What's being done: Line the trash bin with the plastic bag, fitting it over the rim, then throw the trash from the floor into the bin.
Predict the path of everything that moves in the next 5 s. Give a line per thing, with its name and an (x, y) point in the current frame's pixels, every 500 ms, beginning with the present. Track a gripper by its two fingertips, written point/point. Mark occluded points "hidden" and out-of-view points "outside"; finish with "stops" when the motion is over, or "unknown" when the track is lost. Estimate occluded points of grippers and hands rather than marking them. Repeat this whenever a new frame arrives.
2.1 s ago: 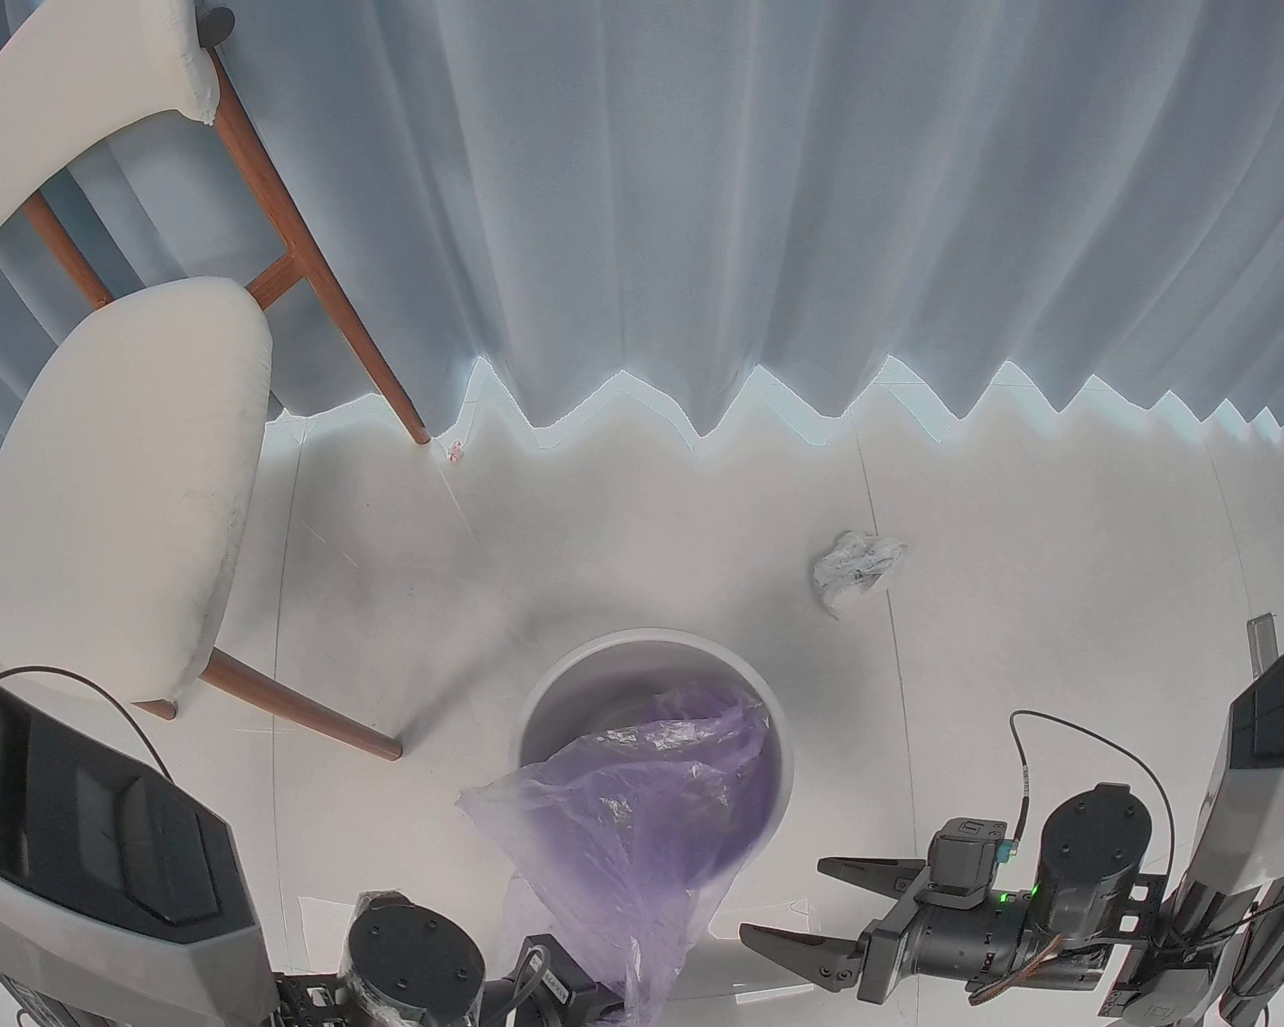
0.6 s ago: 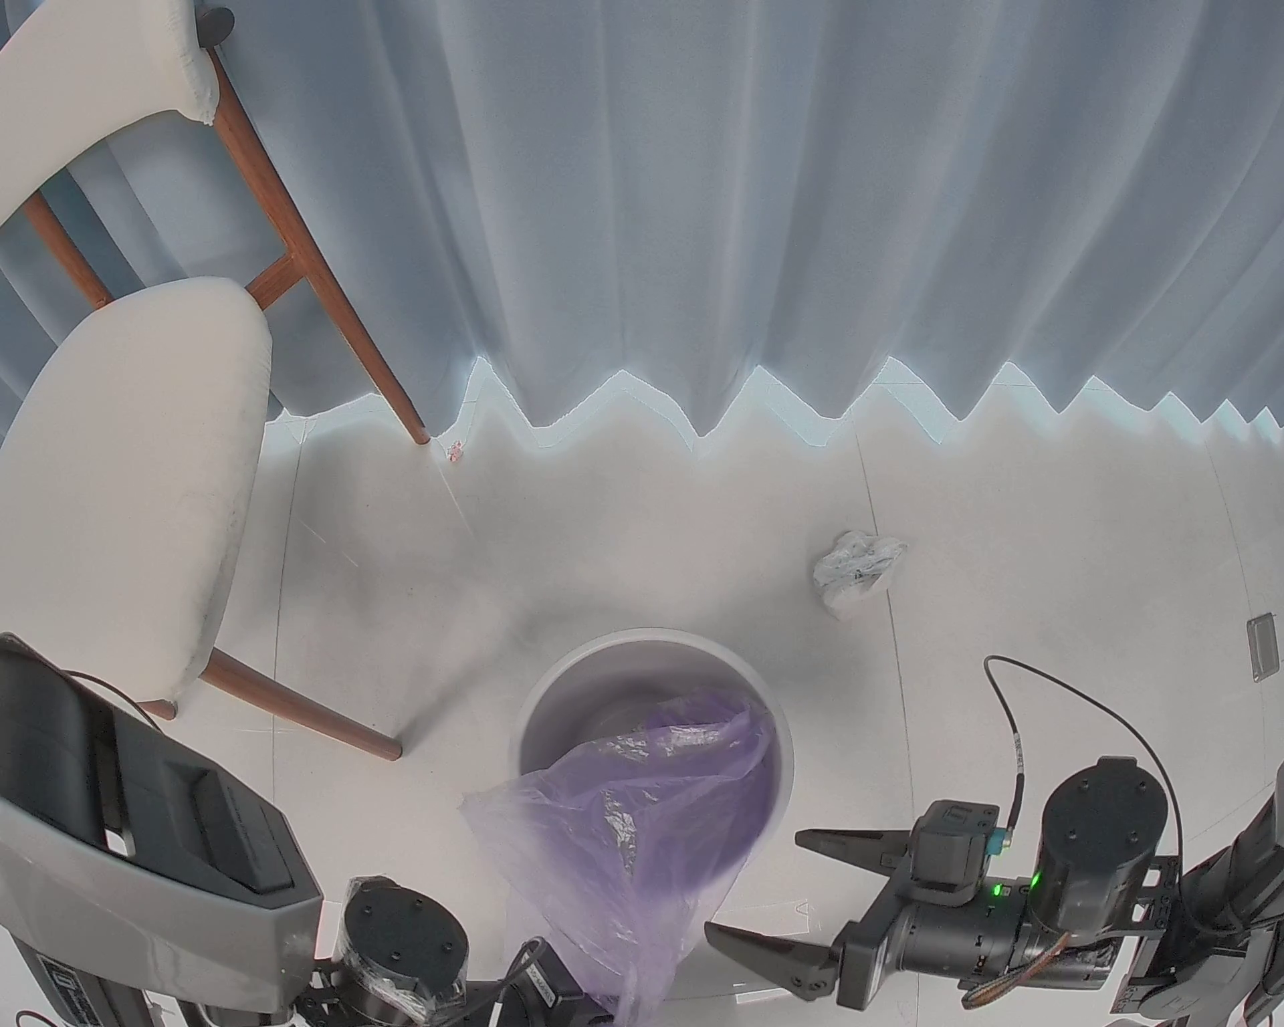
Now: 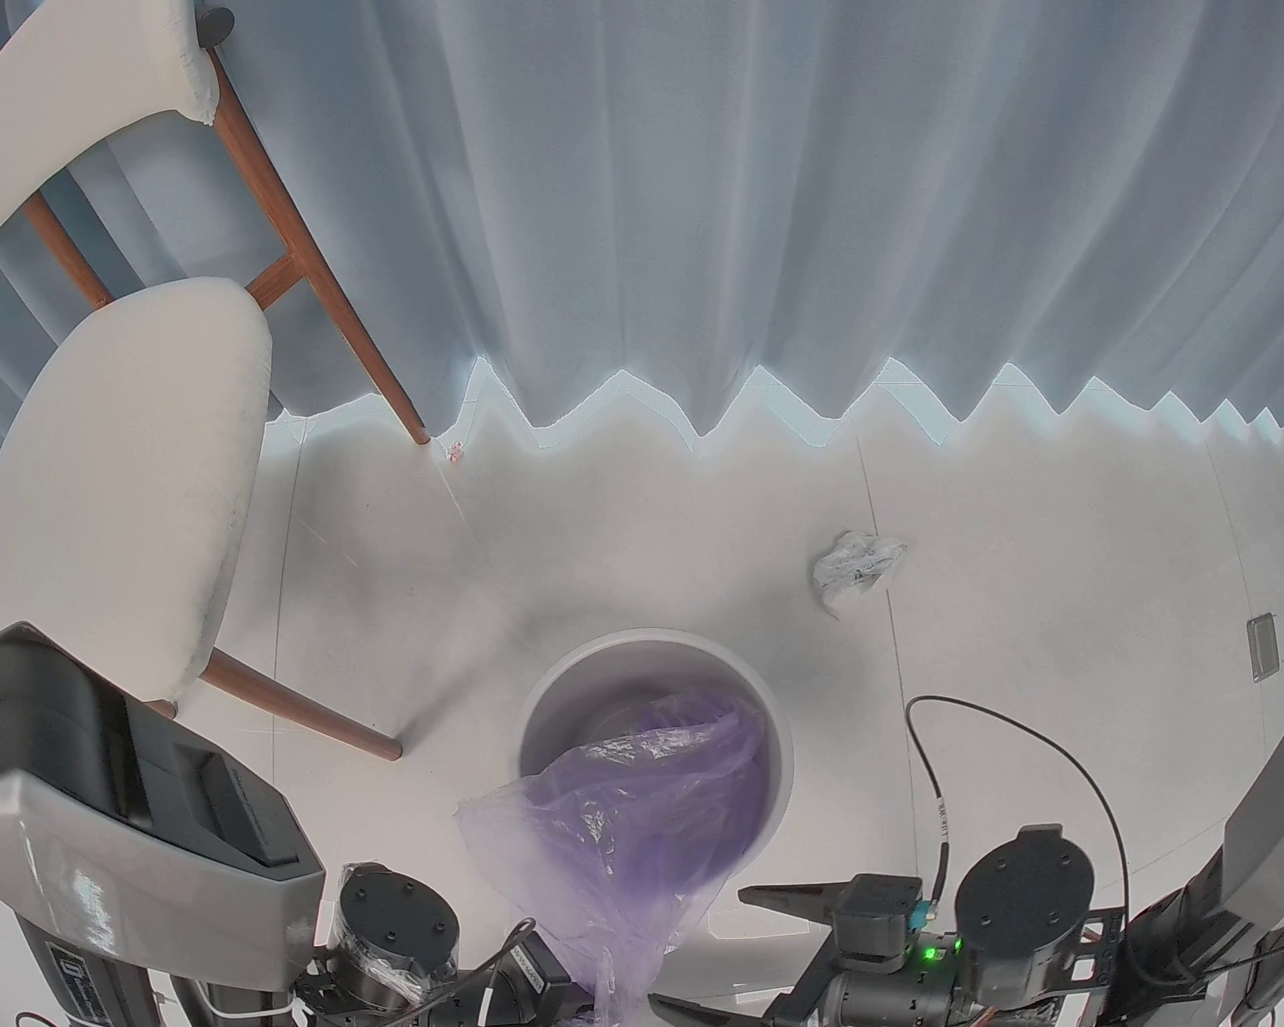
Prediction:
purple plastic bag: (620, 834) (620, 834) (620, 834) (622, 833) (626, 830) (630, 826) (620, 828) (614, 830) (622, 814) (631, 798) (649, 772)
robot's left gripper: (630, 995)/(628, 999) (628, 994)/(626, 998) (627, 996)/(625, 1000) (628, 998)/(626, 1002) (630, 997)/(628, 1002) (627, 986)/(625, 990) (625, 977)/(623, 981) (628, 979)/(626, 983) (635, 979)/(633, 983) (630, 967)/(628, 971) (625, 868)/(627, 874)
robot's right gripper: (660, 999)/(749, 900) outside/(702, 942) outside/(663, 942) (597, 990)/(691, 908) (676, 939)/(780, 864) (711, 878)/(822, 810) (641, 877)/(753, 811) (615, 833)/(729, 774) (633, 820)/(739, 768) (686, 739)/(693, 738) (784, 660)/(790, 662)

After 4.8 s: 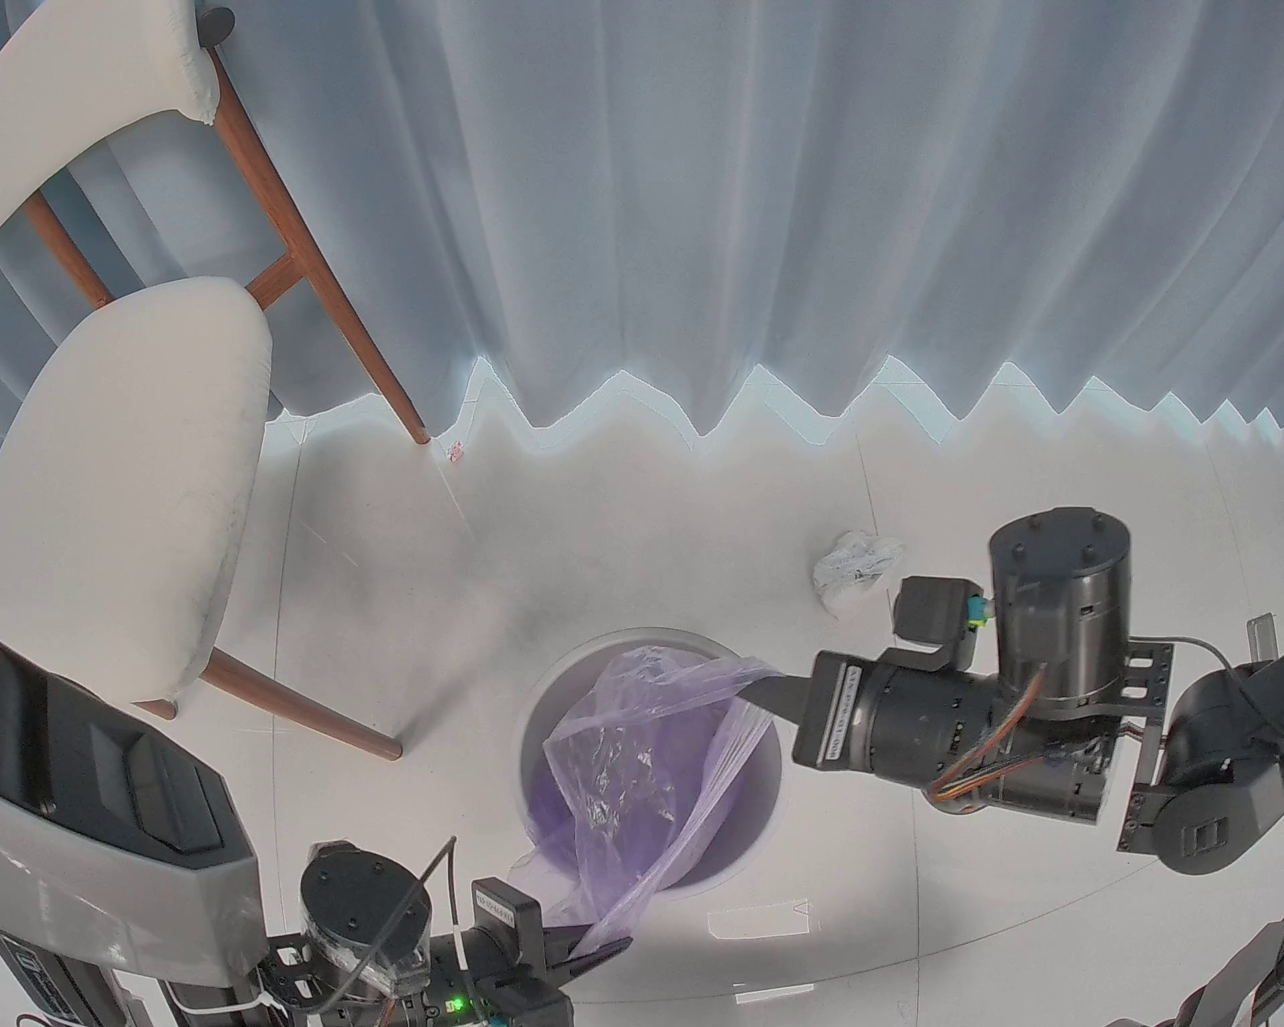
purple plastic bag: (636, 788) (659, 775) (656, 787) (645, 780) (648, 784) (642, 785) (640, 786) (640, 789) (636, 785) (622, 750) (620, 687)
robot's left gripper: (618, 937)/(618, 942) (657, 786)/(661, 791) (657, 784)/(662, 789) (584, 767)/(589, 771) (624, 822)/(630, 825) (625, 827)/(631, 830) (623, 834)/(628, 837) (624, 847)/(636, 854) (590, 803)/(710, 869) (548, 682)/(689, 750) (520, 504)/(615, 445)
robot's right gripper: (751, 679)/(757, 681) (801, 675)/(806, 676) (798, 710)/(803, 711) (802, 748)/(806, 749) (781, 770)/(785, 770) (762, 765)/(767, 765) (752, 780)/(757, 780) (754, 780)/(759, 780) (759, 792)/(764, 792) (762, 795)/(767, 795) (778, 773)/(783, 773)

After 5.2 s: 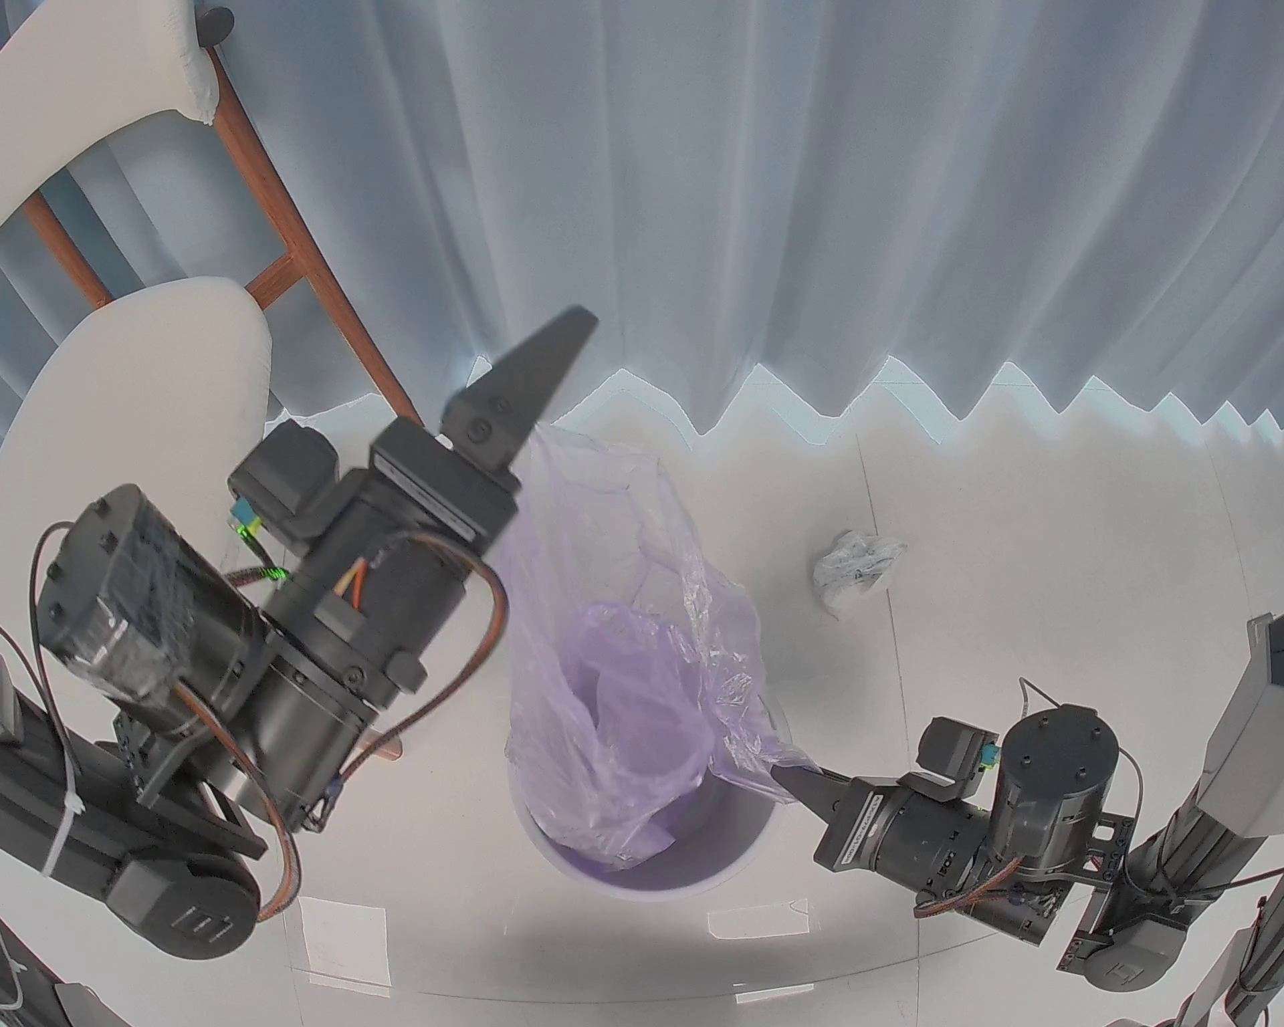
purple plastic bag: (624, 660) (644, 684) (634, 740) (624, 770) (602, 746) stops
robot's left gripper: (518, 418)/(576, 314) (548, 505)/(574, 427) (486, 650)/(554, 648) (407, 765)/(490, 794) (384, 775)/(470, 804) (358, 780)/(455, 798) (377, 775)/(473, 772) (411, 756)/(497, 729) (441, 765)/(463, 759) (455, 769)/(459, 768) (499, 774)/(503, 773)
robot's right gripper: (781, 772)/(786, 773) (783, 776)/(788, 776) (783, 777)/(788, 777) (783, 770)/(787, 771) (787, 762)/(792, 763) (790, 756)/(795, 756) (792, 745)/(797, 745) (789, 751)/(794, 751) (785, 755)/(790, 755) (780, 740)/(784, 740) (773, 699)/(777, 700)

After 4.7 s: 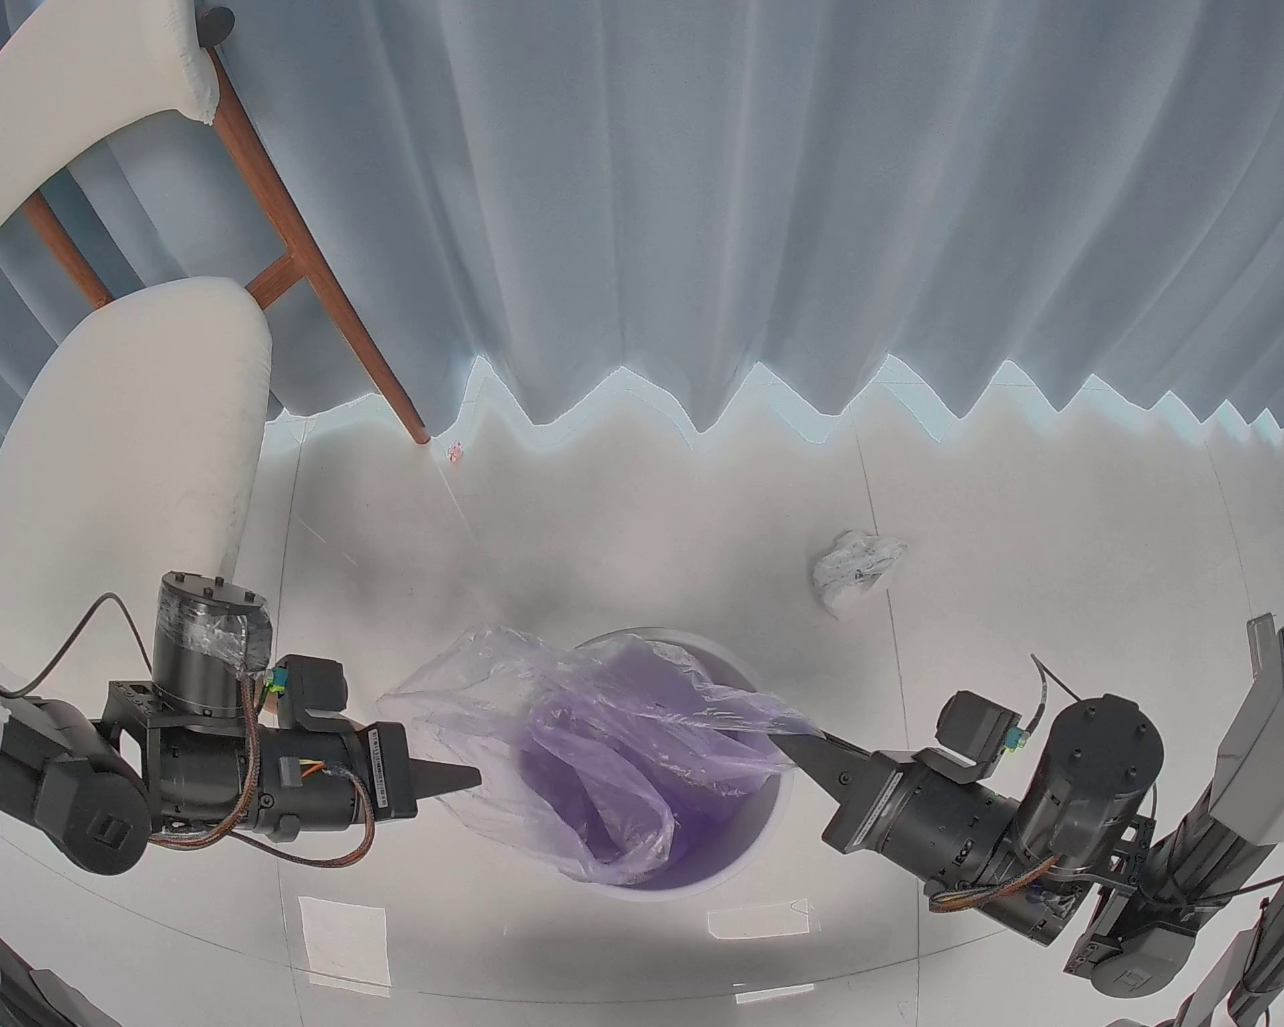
purple plastic bag: (606, 746) (610, 734) (608, 748) (614, 754) (612, 744) (619, 723) (631, 707) (637, 696) stops
robot's left gripper: (473, 777)/(477, 776) (511, 746)/(514, 745) (523, 772)/(526, 771) (528, 792)/(532, 791) (519, 765)/(522, 763) (501, 717)/(504, 715) (478, 695)/(481, 692) (462, 668)/(465, 665) (450, 677)/(453, 675) stops
robot's right gripper: (779, 733)/(783, 734) (768, 697)/(771, 698) (739, 742)/(743, 743) (731, 763)/(735, 765) (746, 735)/(750, 737) (779, 686)/(783, 688) (824, 636)/(827, 639) (852, 605)/(855, 608) (854, 590)/(857, 593) (840, 586)/(843, 589) (852, 593)/(854, 596)

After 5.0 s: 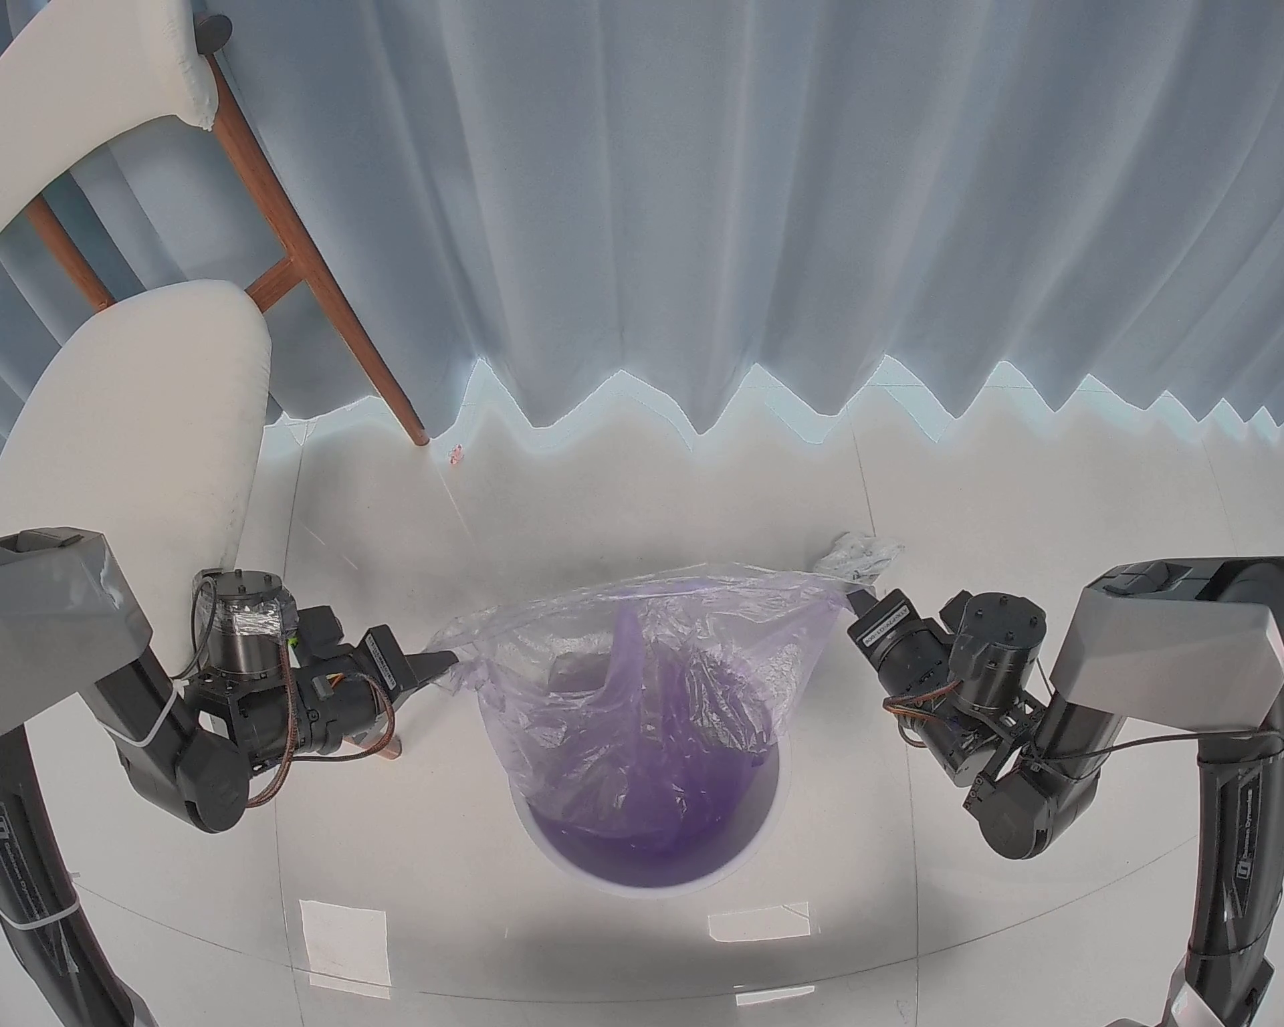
purple plastic bag: (642, 692) (648, 688) (655, 688) (654, 689) (651, 695) (642, 706) (642, 709) (643, 708) (651, 704) (665, 714) (675, 708)
robot's left gripper: (449, 681)/(451, 679) (471, 701)/(473, 698) (509, 718)/(512, 716) (498, 707)/(502, 706) (499, 739)/(503, 740) (494, 765)/(498, 766) (502, 773)/(506, 774) (504, 774)/(508, 776) (484, 737)/(488, 738) (480, 742)/(504, 747) (446, 673)/(536, 681)
robot's right gripper: (852, 593)/(854, 596) (832, 577)/(864, 620) (816, 573)/(861, 631) (793, 585)/(843, 642) (704, 674)/(787, 713) (625, 678)/(728, 683) (587, 705)/(694, 681) (608, 711)/(664, 696) (749, 682)/(755, 681) (842, 742)/(847, 741) (837, 790)/(842, 790)

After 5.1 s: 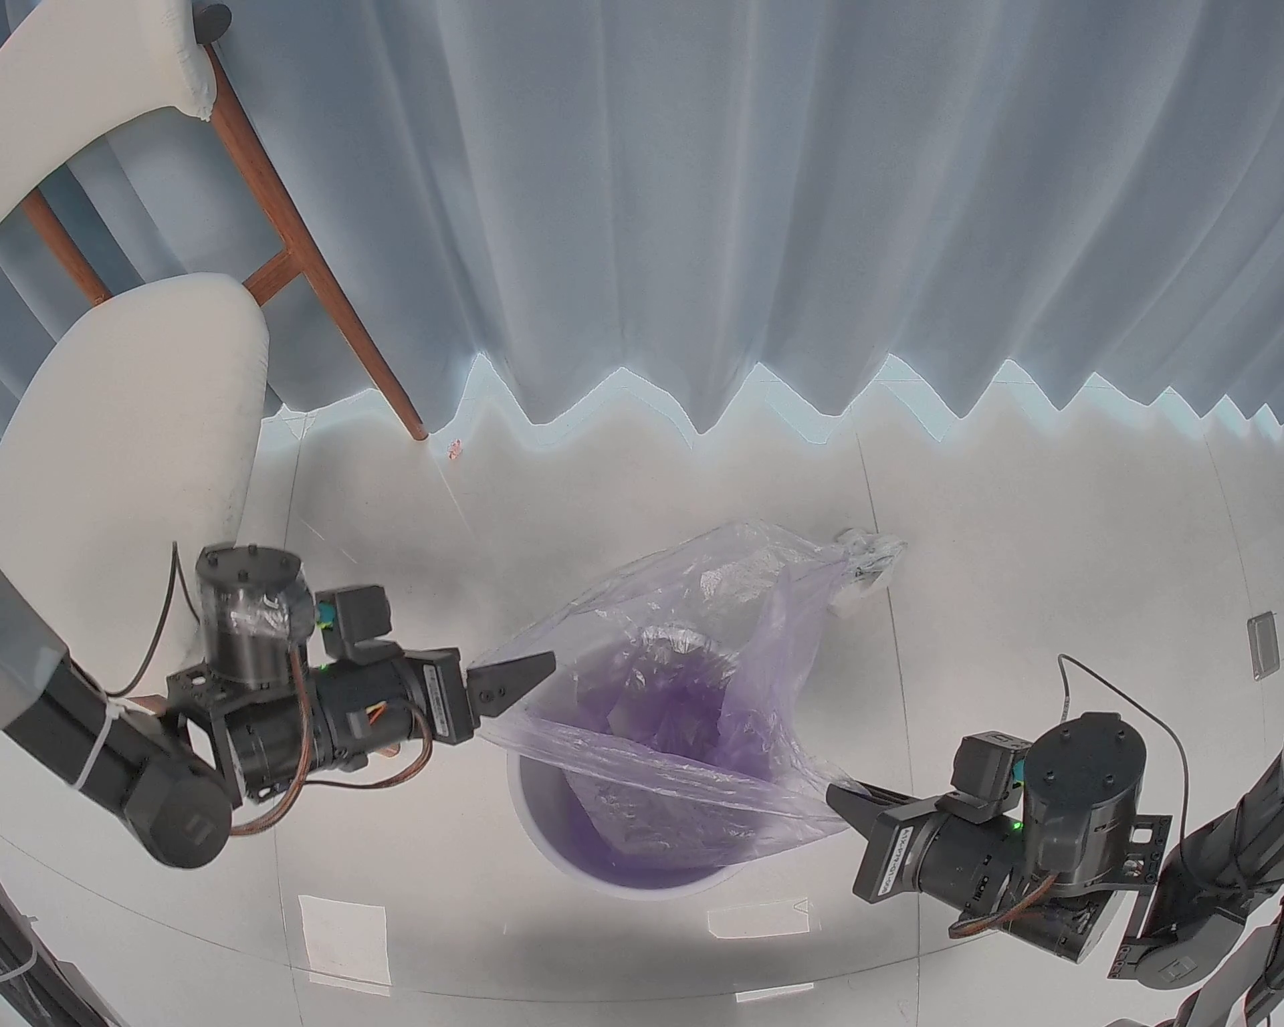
purple plastic bag: (676, 706) (676, 706) (674, 706) (644, 721) (625, 750) (626, 733) (639, 694) (650, 696) stops
robot's left gripper: (459, 653)/(549, 660) (517, 611)/(602, 622) (523, 682)/(527, 682) (452, 794)/(456, 794) (448, 812)/(453, 812) (454, 785)/(459, 786) (443, 733)/(447, 733) (450, 773)/(454, 772) (450, 792)/(454, 792) (445, 789)/(449, 789) (454, 765)/(459, 765)
robot's right gripper: (836, 796)/(842, 794) (832, 806)/(838, 805) (872, 794)/(877, 792) (893, 702)/(897, 703) (847, 722)/(851, 723) (831, 685)/(836, 686) (865, 646)/(869, 647) (860, 669)/(864, 671) (860, 696)/(864, 698) (866, 723)/(870, 725) (840, 708)/(914, 723)

